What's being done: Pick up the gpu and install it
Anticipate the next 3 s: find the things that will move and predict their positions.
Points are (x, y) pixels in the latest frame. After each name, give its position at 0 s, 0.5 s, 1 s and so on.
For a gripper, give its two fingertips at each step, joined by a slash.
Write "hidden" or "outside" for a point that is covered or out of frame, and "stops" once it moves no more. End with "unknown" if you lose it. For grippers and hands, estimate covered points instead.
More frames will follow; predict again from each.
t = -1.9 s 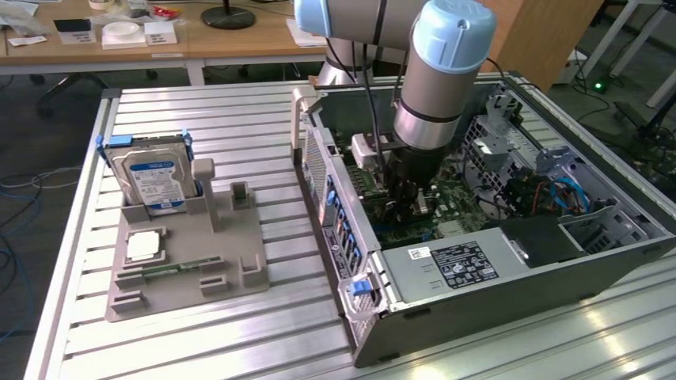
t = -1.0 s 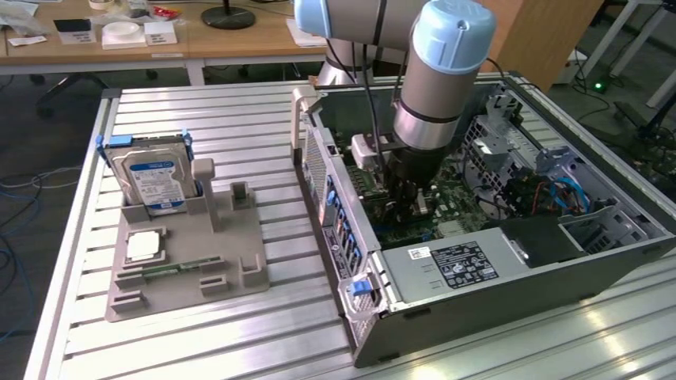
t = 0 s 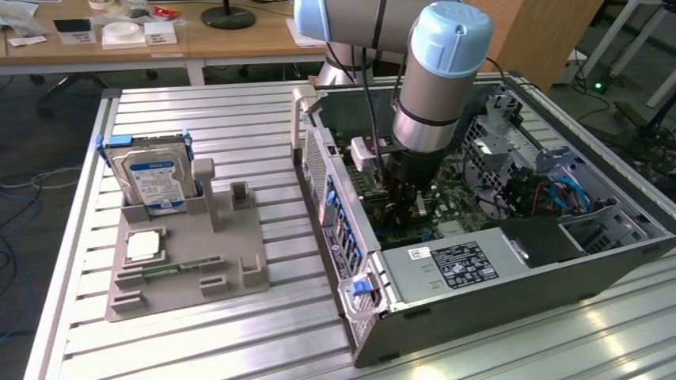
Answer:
gripper: (391, 219)/(395, 228) (391, 219)/(395, 228) (391, 218)/(395, 228) (393, 211)/(399, 223) (396, 203)/(402, 215) (399, 196)/(405, 208) (401, 194)/(406, 205)

